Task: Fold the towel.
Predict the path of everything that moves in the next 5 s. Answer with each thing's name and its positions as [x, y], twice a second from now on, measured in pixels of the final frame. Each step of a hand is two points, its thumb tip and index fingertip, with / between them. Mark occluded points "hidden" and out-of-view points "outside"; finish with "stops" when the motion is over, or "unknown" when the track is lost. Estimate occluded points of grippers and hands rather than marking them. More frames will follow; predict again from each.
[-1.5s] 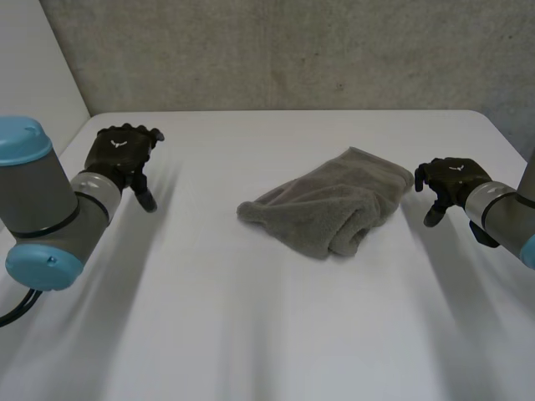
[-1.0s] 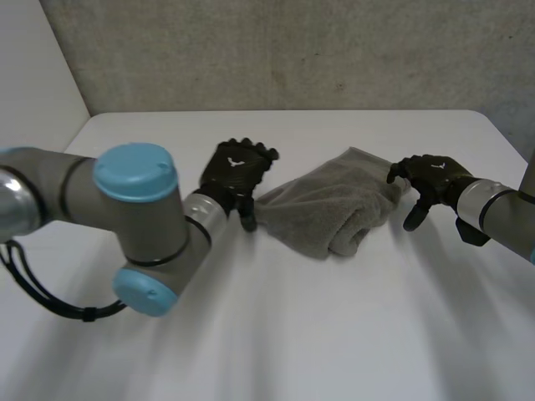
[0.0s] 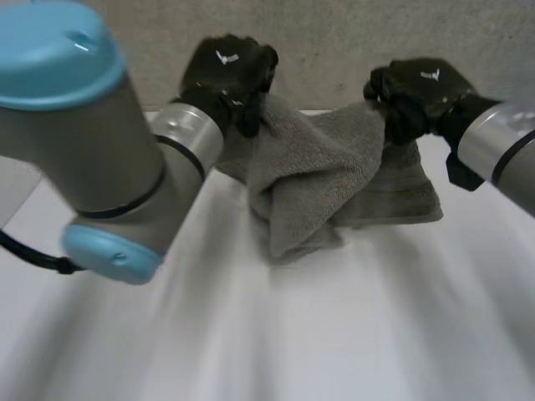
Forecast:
gray towel: [322, 177] [302, 196] [282, 216] [270, 227] [270, 227] [270, 227] [270, 227] [272, 224] [266, 207] [262, 150] [260, 143]
left robot hand: [250, 132]/[267, 88] [229, 154]/[247, 95] [209, 176]/[226, 103] [203, 208]/[219, 128] [219, 255]/[233, 182] [235, 302]/[247, 236] [233, 306]/[246, 242] [217, 257]/[227, 213] [178, 212]/[194, 169] [144, 134]/[159, 90] [148, 177]/[164, 128]
right robot hand: [398, 140]/[372, 100] [386, 165]/[355, 114] [373, 190]/[338, 128] [360, 216]/[323, 151] [346, 242]/[313, 190] [331, 268]/[302, 228] [332, 251]/[305, 221] [346, 200]/[323, 164] [384, 162]/[359, 124] [401, 98]/[382, 55] [388, 145]/[363, 103]

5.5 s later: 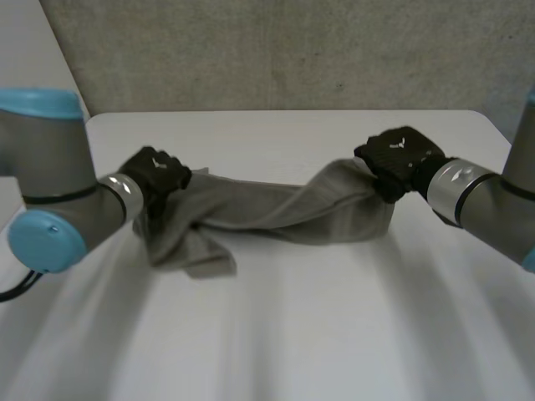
gray towel: [263, 211] [297, 213] [318, 213] [318, 214] [323, 207] [313, 168] [293, 111] [272, 53] [281, 142] [289, 199] [290, 204]
left robot hand: [155, 227]/[184, 184] [189, 219]/[220, 170] [197, 289]/[212, 227] [215, 271]/[225, 220] [218, 257]/[226, 218] [201, 204]/[211, 173] [178, 122]/[190, 96] [155, 41]/[169, 20] [165, 169]/[189, 135] [179, 244]/[206, 202] [183, 249]/[209, 206]
right robot hand: [389, 199]/[362, 159] [426, 179]/[409, 144] [459, 176]/[447, 141] [458, 178]/[447, 142] [464, 176]/[452, 140] [465, 139]/[452, 109] [462, 81]/[446, 59] [459, 23]/[440, 10] [431, 146]/[409, 123] [417, 235]/[388, 199] [418, 267]/[382, 226]

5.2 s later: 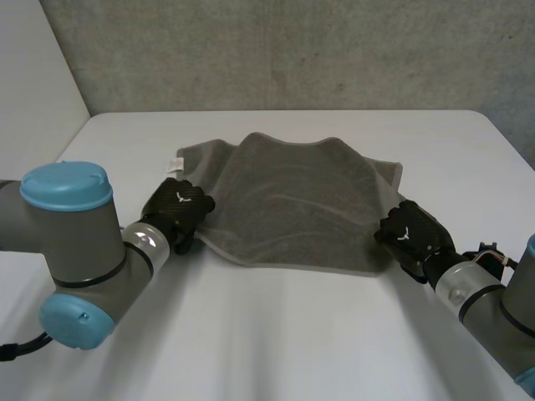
gray towel: [290, 205] [288, 202] [297, 196] [288, 163] [280, 149] [283, 91] [279, 158] [280, 203] [284, 226] [288, 219] [288, 219]
left robot hand: [182, 251]/[209, 207] [171, 264]/[196, 219] [162, 261]/[181, 223] [97, 151]/[114, 109] [88, 72]/[102, 29] [109, 71]/[118, 30] [116, 194]/[137, 156] [120, 218]/[141, 183] [128, 209]/[145, 173] [144, 198]/[159, 151] [133, 219]/[149, 149]
right robot hand: [418, 278]/[380, 237] [441, 231]/[421, 192] [468, 223]/[455, 194] [506, 142]/[483, 101] [498, 70]/[475, 28] [466, 66]/[445, 22] [442, 172]/[416, 137] [439, 203]/[413, 173] [440, 206]/[414, 174] [435, 197]/[409, 147] [445, 222]/[415, 164]

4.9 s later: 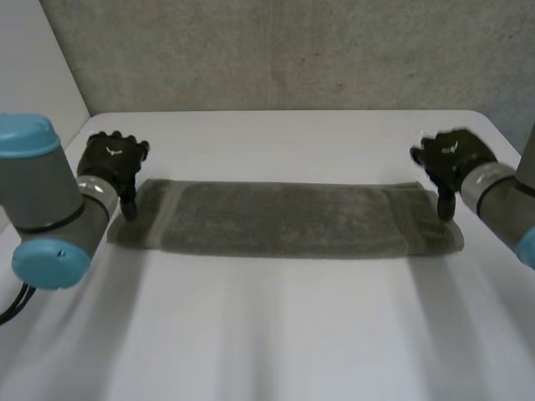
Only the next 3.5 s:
gray towel: [288, 219] [288, 219] [343, 225] [344, 231] [321, 232] [319, 231] [308, 234] [296, 236]
left robot hand: [130, 217]/[146, 149] [144, 226]/[158, 151] [145, 227]/[159, 149] [144, 228]/[158, 150] [146, 231]/[161, 153] [149, 235]/[166, 157] [188, 223]/[204, 142] [227, 211]/[242, 127]
right robot hand: [446, 217]/[415, 155] [441, 242]/[417, 204] [500, 192]/[478, 158] [376, 206]/[353, 173] [323, 253]/[297, 216] [410, 275]/[383, 230] [368, 252]/[334, 192] [327, 230]/[286, 154]

